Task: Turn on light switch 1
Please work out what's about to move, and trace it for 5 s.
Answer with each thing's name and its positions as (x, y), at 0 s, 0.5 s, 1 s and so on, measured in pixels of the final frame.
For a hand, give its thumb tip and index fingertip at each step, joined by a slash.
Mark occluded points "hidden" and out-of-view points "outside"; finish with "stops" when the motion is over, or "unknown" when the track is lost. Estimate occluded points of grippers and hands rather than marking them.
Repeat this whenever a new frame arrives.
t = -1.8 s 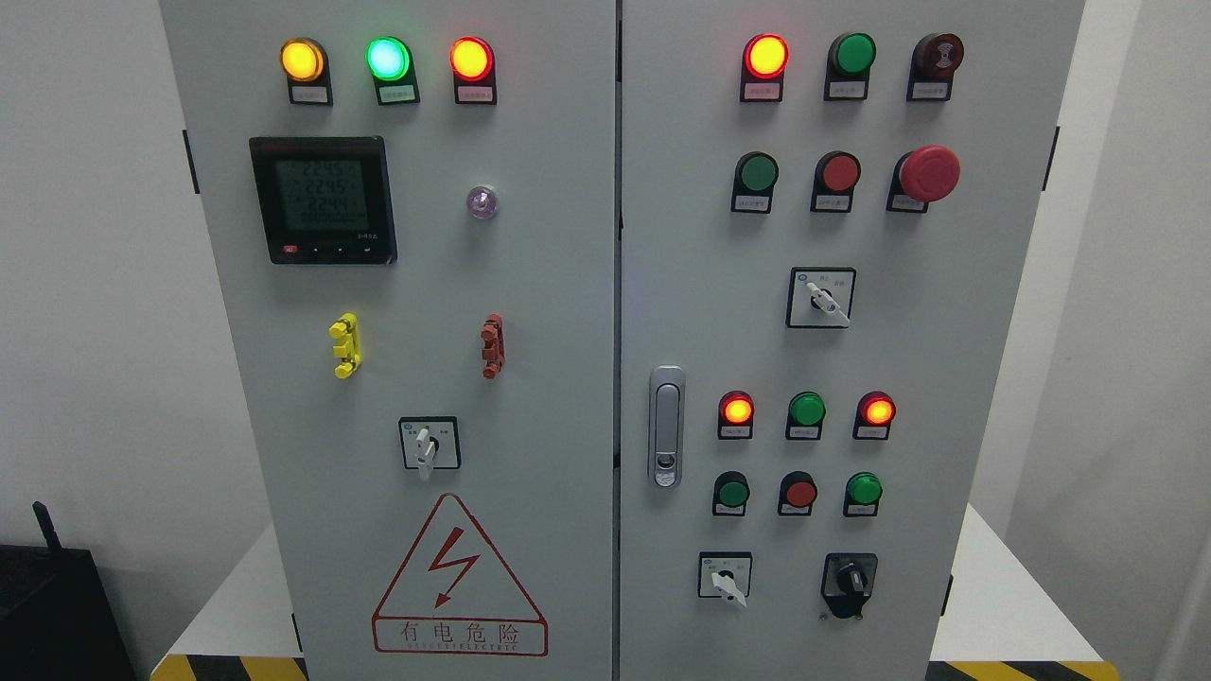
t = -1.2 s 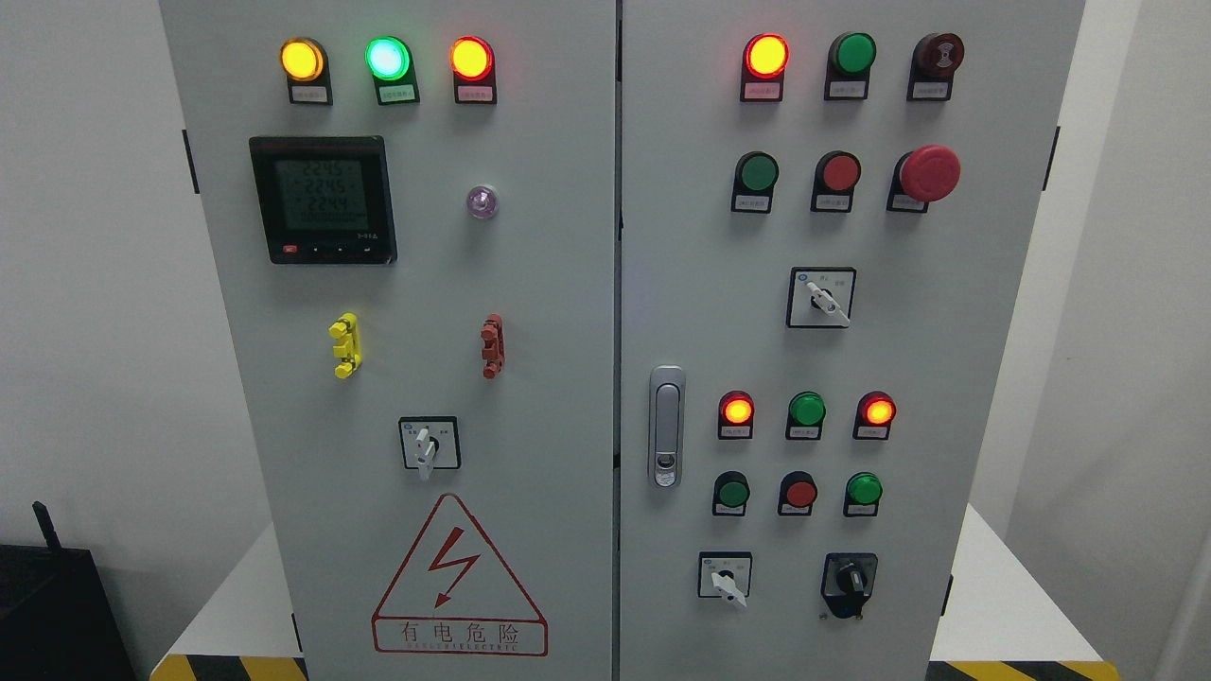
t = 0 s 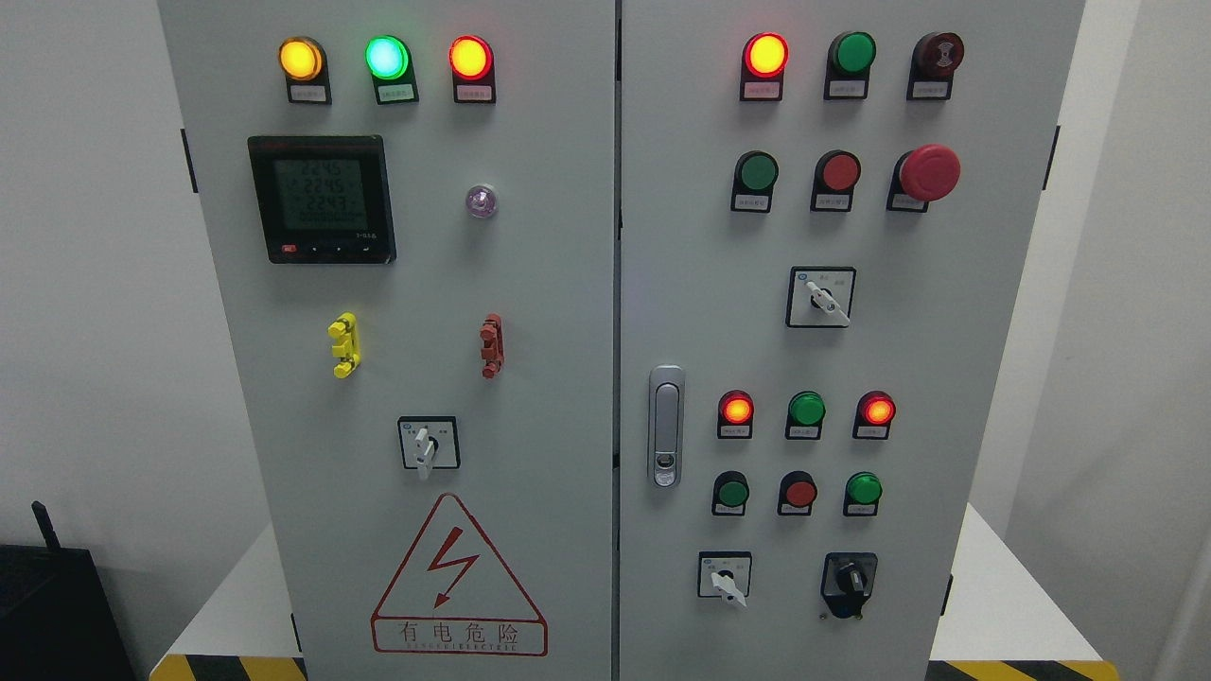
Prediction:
five-fingered robot hand: outside outside outside (401, 549)/(388, 550) (411, 521)/(400, 527) (417, 496)/(405, 506) (422, 475)/(408, 487) (423, 464)/(406, 475) (424, 457)/(405, 466) stops

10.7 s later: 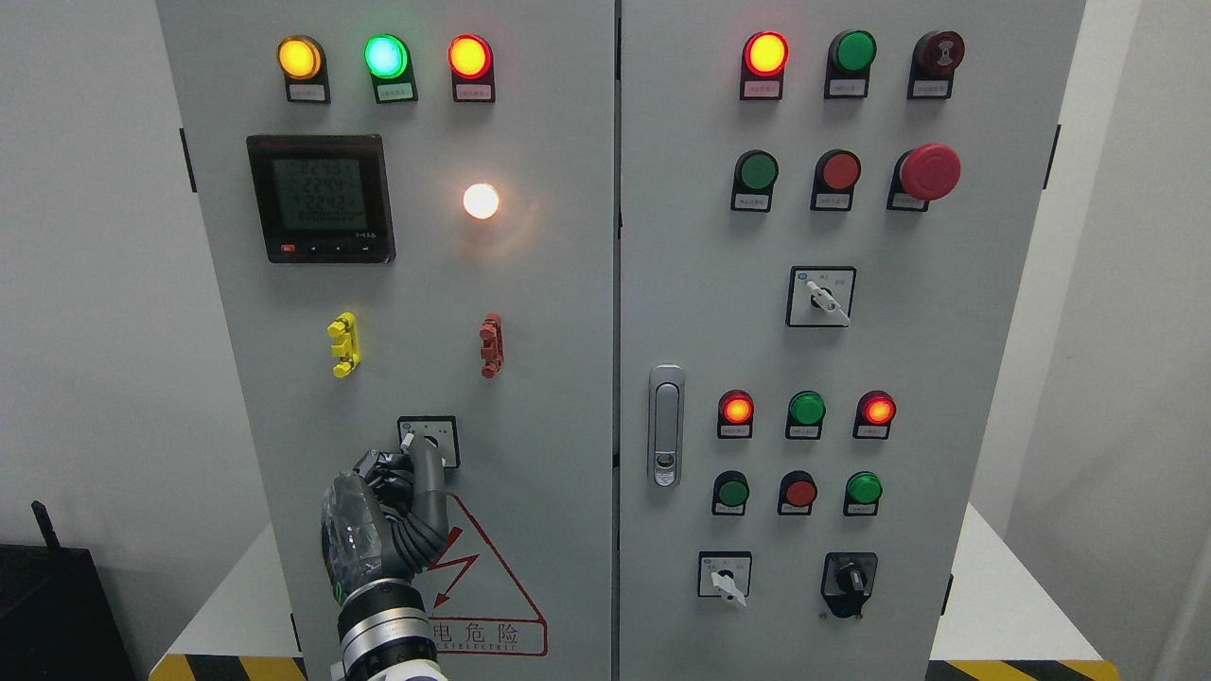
five-fingered robot hand: (420, 439)/(412, 465) (417, 437)/(410, 465) (417, 436)/(409, 465) (418, 435)/(410, 464) (418, 435)/(409, 463) (417, 438)/(408, 466) (414, 443)/(407, 469) (418, 457)/(407, 482) (414, 492)/(400, 507) (371, 572)/(368, 583) (320, 634)/(335, 656)

